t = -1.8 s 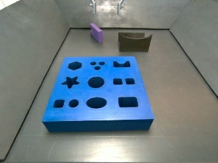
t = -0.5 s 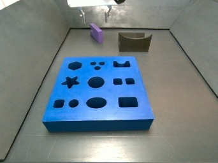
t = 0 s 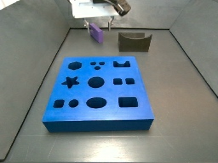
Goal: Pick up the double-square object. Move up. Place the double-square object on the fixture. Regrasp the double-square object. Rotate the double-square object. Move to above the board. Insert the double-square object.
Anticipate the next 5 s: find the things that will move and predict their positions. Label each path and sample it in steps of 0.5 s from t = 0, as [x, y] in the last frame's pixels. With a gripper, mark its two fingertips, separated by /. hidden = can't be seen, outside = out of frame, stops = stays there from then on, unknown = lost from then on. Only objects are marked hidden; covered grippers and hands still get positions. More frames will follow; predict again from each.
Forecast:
purple two-pronged block: [96, 33] [98, 34] [98, 32] [98, 31] [97, 21] [97, 11] [97, 1] [103, 8] [109, 15] [117, 22] [128, 17]
gripper: [109, 32]/[91, 33] [102, 39]/[95, 40] [103, 38]/[95, 38] [103, 36]/[95, 37] [102, 27]/[94, 28] [102, 18]/[94, 19] [102, 5]/[93, 6] [103, 3]/[94, 4] [112, 19]/[103, 19] [122, 30]/[113, 29] [134, 30]/[125, 30]

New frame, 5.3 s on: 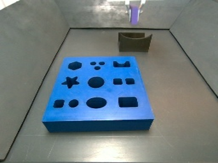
purple two-pronged block: [135, 14] [137, 1] [136, 3] [136, 10] [135, 22] [135, 30] stops
gripper: [139, 22]/[129, 22] [145, 5]/[134, 6] [145, 4]/[134, 5] [142, 14]/[132, 14] [141, 32]/[131, 31] [141, 36]/[132, 36] [148, 32]/[127, 31] [151, 16]/[129, 16] [154, 7]/[130, 5] [156, 2]/outside [155, 2]/outside

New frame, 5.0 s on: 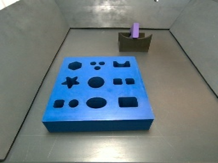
purple two-pronged block: [135, 31] [135, 31] [135, 31] [135, 31] [135, 31] [135, 31] [135, 31] [135, 31] [132, 27] [125, 17] [115, 8]
gripper: [155, 2]/outside [154, 1]/outside outside outside outside [146, 15]/[124, 15] [144, 29]/[124, 29] [144, 36]/[124, 37] [138, 36]/[129, 36] [130, 23]/[121, 23] [120, 7]/[110, 7]

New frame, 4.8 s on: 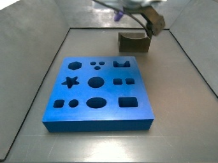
purple two-pronged block: [121, 11] [108, 2] hidden hidden [91, 0] stops
gripper: [125, 14]/[115, 14] outside outside outside outside outside outside outside outside outside outside

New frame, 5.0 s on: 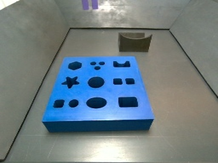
purple two-pronged block: [90, 1] [88, 4] [89, 16] [90, 27] [91, 33] [92, 36] stops
gripper: outside outside [88, 15]/[88, 11] [89, 28]/[90, 24] [90, 36]/[90, 32] [90, 36]/[91, 27] [88, 22]/[90, 14] [92, 22]/[86, 15] [95, 21]/[82, 15] [98, 20]/[80, 16] [99, 19]/[78, 18]

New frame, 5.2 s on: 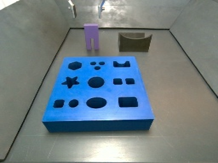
purple two-pronged block: [92, 36] [92, 36] [92, 36] [90, 30] [93, 21] [95, 7] [97, 1] hidden hidden hidden [105, 0]
gripper: [100, 18]/[78, 18] [99, 26]/[78, 26] [99, 36]/[79, 36] [97, 33]/[87, 34] [100, 21]/[89, 21] [102, 7]/[91, 7] outside outside outside outside outside

